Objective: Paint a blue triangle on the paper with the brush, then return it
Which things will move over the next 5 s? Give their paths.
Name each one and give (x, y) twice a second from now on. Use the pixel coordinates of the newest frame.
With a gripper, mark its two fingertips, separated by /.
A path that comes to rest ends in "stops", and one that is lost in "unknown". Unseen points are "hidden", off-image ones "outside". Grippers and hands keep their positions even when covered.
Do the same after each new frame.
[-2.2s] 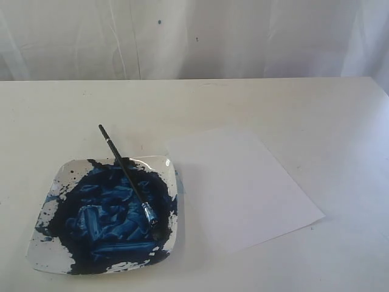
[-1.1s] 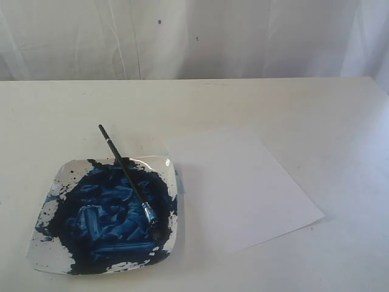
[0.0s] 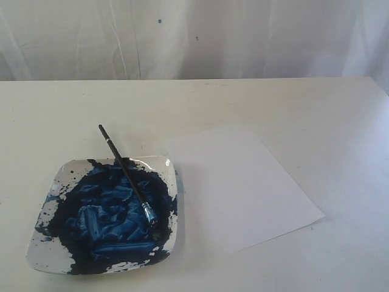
robot's left gripper: outside outside (39, 81)/(41, 80) (93, 118)/(95, 117) (93, 118)/(94, 117) (94, 117)/(95, 116) (98, 109)/(99, 107) (113, 111)/(114, 110) (140, 118)/(141, 117) (99, 104)/(100, 103) (92, 103)/(93, 102)
robot's right gripper: outside outside outside outside outside outside outside outside outside (246, 117)/(246, 117) (182, 107)/(189, 107)

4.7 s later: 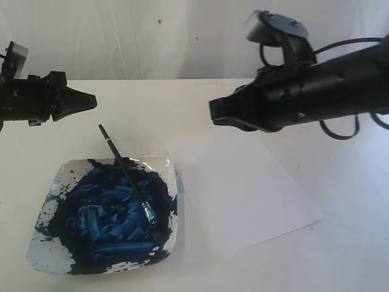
black paintbrush: (129, 181) (129, 181) (129, 181) (129, 181) (129, 181) (128, 182) (135, 172) (130, 163) (136, 138) (147, 110) (152, 76)
robot's left gripper: (98, 104)/(99, 103) (71, 102)/(72, 100) (61, 101)/(62, 99) (61, 101)/(62, 99) (61, 101)/(62, 99) (61, 101)/(62, 99) (61, 101)/(62, 99) (63, 99)/(64, 98) (37, 78)/(37, 77) (18, 77)/(18, 76) (57, 82)/(57, 80)
robot's right gripper: (212, 119)/(212, 119) (160, 109)/(185, 109) (115, 118)/(145, 115) (90, 129)/(118, 125) (90, 147)/(115, 141) (95, 149)/(108, 145) (99, 146)/(104, 145) (91, 130)/(97, 130) (98, 111)/(103, 112) (88, 72)/(90, 72) (106, 48)/(108, 48)

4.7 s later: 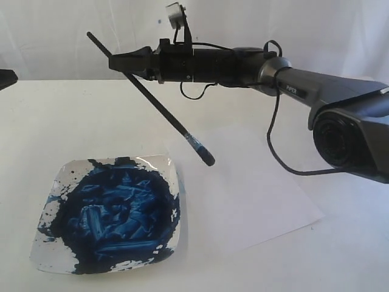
black paintbrush: (151, 99) (153, 61) (163, 20) (166, 20) (137, 69) (126, 87) (122, 95) (124, 102) (131, 108) (132, 111) (140, 112)
robot's left gripper: (18, 78)/(19, 76) (68, 84)/(68, 82) (68, 84)/(69, 82) (68, 83)/(68, 82) (67, 81)/(68, 79) (74, 80)/(75, 78) (75, 81)/(75, 79) (76, 86)/(76, 84) (74, 79)/(75, 78) stops
robot's right gripper: (106, 64)/(108, 65) (105, 19)/(107, 19) outside outside (66, 51)/(69, 49) (66, 76)/(69, 74) (66, 75)/(69, 73) (66, 75)/(69, 73) (77, 78)/(81, 76) (79, 88)/(83, 85) (87, 92)/(91, 89)

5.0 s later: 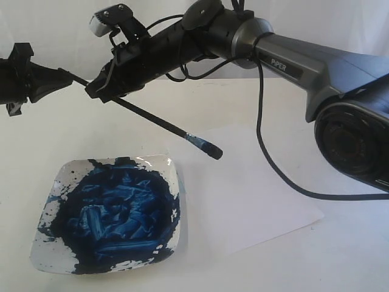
black paintbrush: (140, 112) (134, 113) (125, 124) (127, 130) (123, 125) (126, 117) (127, 90) (111, 82) (157, 61) (181, 57) (186, 60)
white dish of blue paint: (109, 214) (109, 214) (109, 214) (109, 214) (102, 219) (95, 223) stops
robot's left gripper: (75, 80)/(75, 79) (74, 77)/(74, 76) (71, 73)/(72, 71) (76, 78)/(77, 76) (84, 69)/(85, 67) (71, 24)/(72, 22) (58, 28)/(59, 26) (71, 50)/(72, 49) (125, 94)/(126, 93) (154, 108)/(155, 107) (171, 129)/(172, 128)
robot's right gripper: (87, 92)/(91, 89) (84, 92)/(88, 89) (82, 98)/(86, 95) (82, 105)/(86, 101) (83, 106)/(87, 102) (92, 92)/(95, 88) (91, 66)/(94, 62) (75, 52)/(78, 48) outside outside (163, 3)/(166, 2)

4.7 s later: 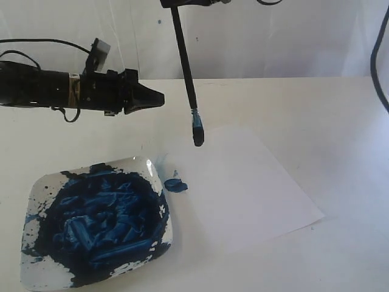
black paintbrush: (185, 60) (187, 61) (190, 62) (191, 63) (191, 63) (192, 63) (196, 67) (200, 75) (217, 83) (225, 93) (214, 88)
robot's left gripper: (166, 102)/(167, 101) (183, 131)/(183, 130) (185, 128)/(186, 128) (185, 140)/(186, 139) stops
robot's right gripper: (159, 0)/outside (166, 2)/(169, 1) (166, 2)/(169, 1) (166, 2)/(169, 1) (166, 2)/(169, 1) (166, 2)/(169, 1) (170, 9)/(173, 8) (179, 29)/(182, 28) (195, 38)/(197, 38) (214, 56)/(217, 56) (212, 44)/(214, 46)

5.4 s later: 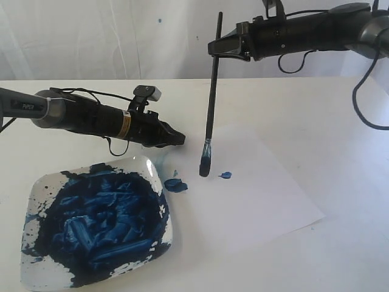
black paintbrush: (213, 94) (210, 97) (207, 100) (210, 102) (224, 100) (232, 102) (243, 100) (256, 97) (276, 91) (264, 68) (240, 72)
robot's right gripper: (204, 51)/(206, 52) (191, 52)/(193, 53) (197, 59)/(199, 60) (201, 62)/(203, 63) (221, 59)/(223, 60) (228, 64)/(231, 65) (245, 61)/(248, 61) (257, 61)/(260, 62) (276, 55)/(279, 55) (273, 17)/(275, 18) (241, 31)/(243, 32)

